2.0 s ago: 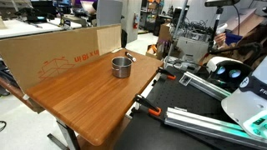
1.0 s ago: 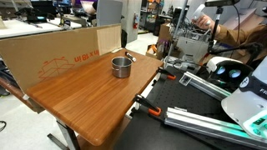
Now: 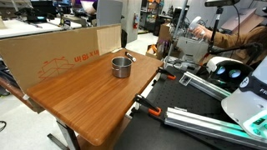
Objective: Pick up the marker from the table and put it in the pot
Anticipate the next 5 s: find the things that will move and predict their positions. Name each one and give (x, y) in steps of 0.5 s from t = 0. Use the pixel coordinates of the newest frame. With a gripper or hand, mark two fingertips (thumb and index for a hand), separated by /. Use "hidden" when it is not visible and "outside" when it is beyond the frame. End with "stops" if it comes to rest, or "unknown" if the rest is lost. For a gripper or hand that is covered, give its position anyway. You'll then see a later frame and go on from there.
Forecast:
white VR controller: (196, 25) (195, 31) (192, 41) (190, 51) (192, 58) (190, 65) (190, 72) hidden hidden hidden hidden
operator's hand: (196, 26)/(190, 30) (195, 32)/(190, 36) (193, 41)/(188, 44) (192, 50)/(188, 55) (193, 58)/(190, 62) (192, 65)/(189, 69) (194, 73)/(191, 76) outside outside outside outside
gripper: outside outside outside outside (156, 8)/(142, 2) (151, 18)/(137, 14) (144, 27)/(131, 25) (138, 37)/(125, 37) (135, 41)/(122, 42) (132, 48)/(120, 50) (131, 53)/(121, 55)

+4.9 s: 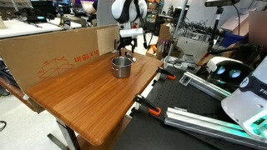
black and white marker: (131, 57) (130, 56) (130, 54) (129, 46) (133, 33) (133, 40) (130, 44) (126, 50) (123, 55) (119, 58) (118, 59)
white VR controller: hidden hidden hidden (193, 69) (199, 63) (201, 66) (201, 69) (201, 71) (201, 72) (201, 73) (201, 68)
operator's hand: outside outside outside (194, 69)/(192, 72) (200, 63)/(195, 68) (201, 69)/(196, 71) (201, 71)/(197, 73) (202, 72)/(198, 74) (204, 71)/(199, 74) (204, 72)/(199, 75) (203, 67)/(198, 70)
gripper: (132, 53)/(121, 55) (129, 53)/(123, 55) (126, 53)/(124, 53) (125, 43)/(122, 43) (129, 29)/(126, 29) (126, 34)/(123, 33) (122, 38)/(119, 38) (120, 38)/(117, 38) (114, 46)/(111, 46) (112, 47)/(109, 47) (118, 48)/(107, 50)

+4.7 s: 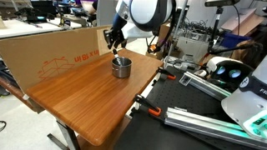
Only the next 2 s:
white VR controller: (201, 74) (202, 65) (202, 55) (202, 47) hidden
operator's hand: (204, 72)/(199, 75) (203, 65)/(198, 67) (203, 57)/(196, 59) (202, 49)/(195, 51) outside
gripper: (114, 47)/(109, 48) (119, 47)/(106, 50) (121, 43)/(105, 44) (130, 32)/(114, 31) (131, 33)/(115, 31)

